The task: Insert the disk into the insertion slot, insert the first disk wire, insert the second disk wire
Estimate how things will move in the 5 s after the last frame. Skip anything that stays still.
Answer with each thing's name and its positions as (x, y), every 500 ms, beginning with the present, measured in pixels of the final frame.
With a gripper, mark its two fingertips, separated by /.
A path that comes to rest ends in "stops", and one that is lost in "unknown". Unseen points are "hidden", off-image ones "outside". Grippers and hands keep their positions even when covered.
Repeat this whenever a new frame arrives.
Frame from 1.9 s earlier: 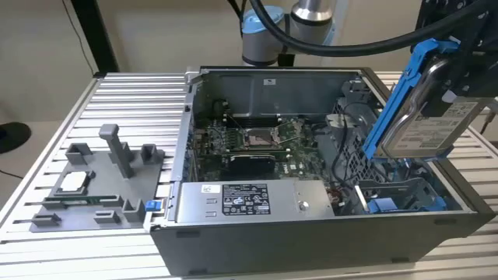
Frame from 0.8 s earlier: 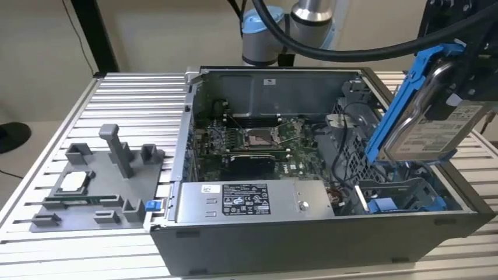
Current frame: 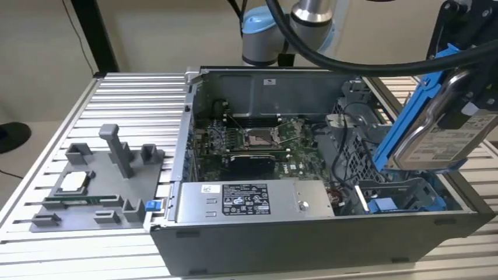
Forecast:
hard disk in blue caddy: (447, 116) (448, 117) (449, 118) (450, 119) (447, 125) (443, 131) (439, 137) (434, 142) (428, 145) (425, 147) (423, 151)
gripper: (436, 117)/(436, 117) (439, 118)/(439, 118) (439, 119)/(439, 119) (439, 121)/(439, 121) (436, 127)/(436, 127) (433, 132)/(433, 132) (430, 138)/(430, 138) (426, 143)/(426, 143) (419, 144)/(419, 144) (416, 148)/(416, 148) (417, 152)/(417, 152)

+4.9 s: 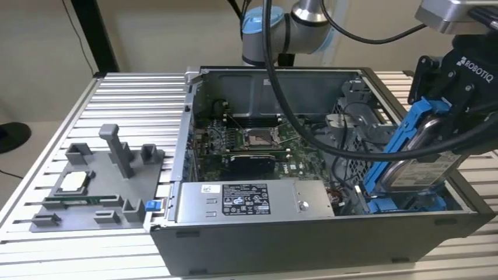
hard disk in blue caddy: (423, 150) (421, 154) (419, 157) (417, 160) (415, 163) (413, 166) (411, 169) (409, 172) (402, 182) (395, 192) (388, 202)
gripper: (416, 151)/(416, 151) (415, 155)/(415, 155) (413, 157)/(413, 157) (410, 159)/(410, 159) (407, 163)/(407, 163) (404, 167)/(404, 167) (402, 170)/(402, 170) (392, 142)/(424, 191) (392, 142)/(424, 191) (395, 138)/(428, 186) (400, 128)/(436, 177)

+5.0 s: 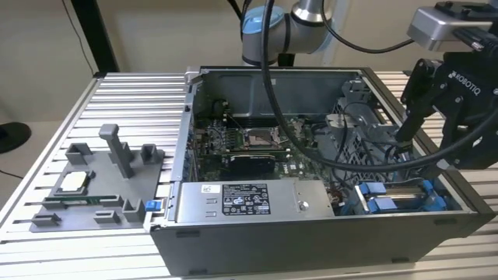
gripper: (400, 128)/(436, 177) (399, 125)/(435, 172) (395, 123)/(430, 168) (393, 125)/(431, 170) (393, 127)/(435, 171) (391, 126)/(433, 168) (389, 125)/(430, 165) (389, 125)/(429, 165) (388, 124)/(428, 163) stops

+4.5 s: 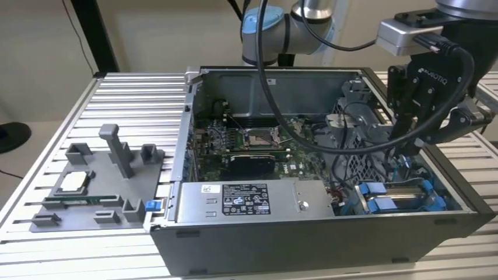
gripper: (386, 122)/(426, 161) (386, 122)/(427, 161) (386, 122)/(427, 161) (402, 147)/(402, 147) (402, 147)/(402, 147) (402, 147)/(402, 147) (402, 147)/(402, 147) (404, 148)/(404, 148) stops

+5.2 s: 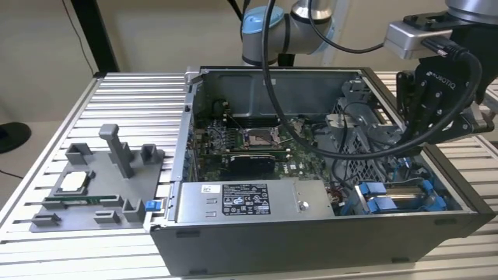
black disk cable: (395, 158) (396, 157) (396, 156) (397, 156) (397, 156) (398, 155) (400, 154) (403, 154) (406, 154) stops
gripper: (406, 150)/(406, 150) (407, 153)/(407, 153) (409, 155)/(409, 155) (411, 157)/(411, 157) (411, 157)/(411, 157) (413, 157)/(413, 157) (420, 159)/(420, 159) (430, 161)/(430, 161) (440, 164)/(440, 164) stops

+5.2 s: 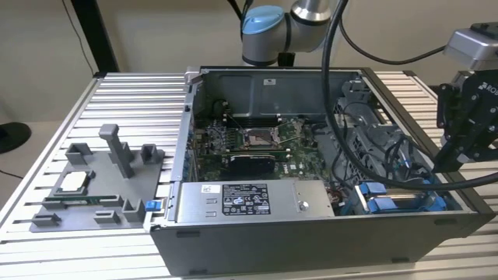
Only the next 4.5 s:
gripper: (443, 165)/(443, 165) (440, 162)/(440, 162) (441, 163)/(441, 163) (444, 163)/(444, 163) (449, 164)/(449, 164) (453, 164)/(453, 164) (455, 166)/(455, 166) (442, 167)/(442, 167) (429, 164)/(429, 164) (426, 164)/(426, 164)

